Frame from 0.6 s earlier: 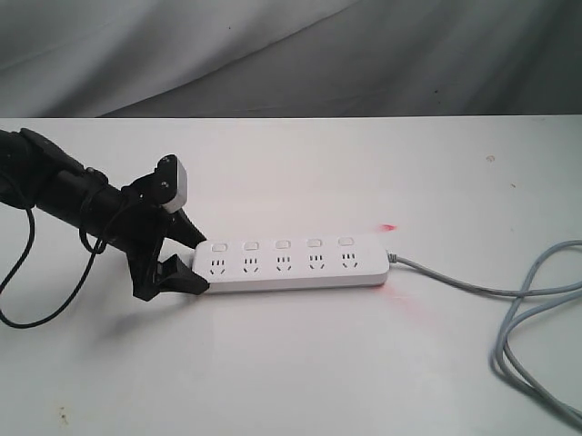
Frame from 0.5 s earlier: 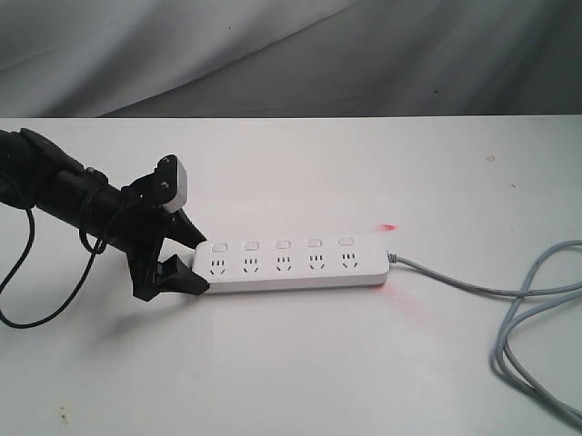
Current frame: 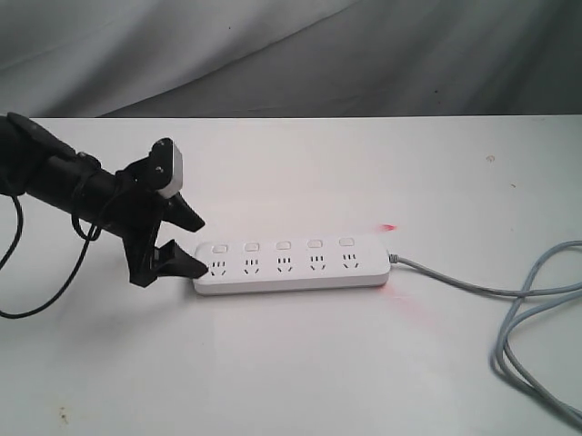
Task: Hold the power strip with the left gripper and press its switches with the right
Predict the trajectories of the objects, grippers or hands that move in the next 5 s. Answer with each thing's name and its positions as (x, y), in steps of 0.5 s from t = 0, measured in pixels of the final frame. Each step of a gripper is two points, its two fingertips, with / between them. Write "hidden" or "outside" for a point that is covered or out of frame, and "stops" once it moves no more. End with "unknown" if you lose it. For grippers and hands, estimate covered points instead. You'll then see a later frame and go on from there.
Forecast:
black robot gripper: (207, 270)/(204, 224) (177, 145)/(154, 97) (134, 47)/(104, 2) (99, 39)/(68, 0) (93, 37)/(62, 0) outside outside outside outside outside outside

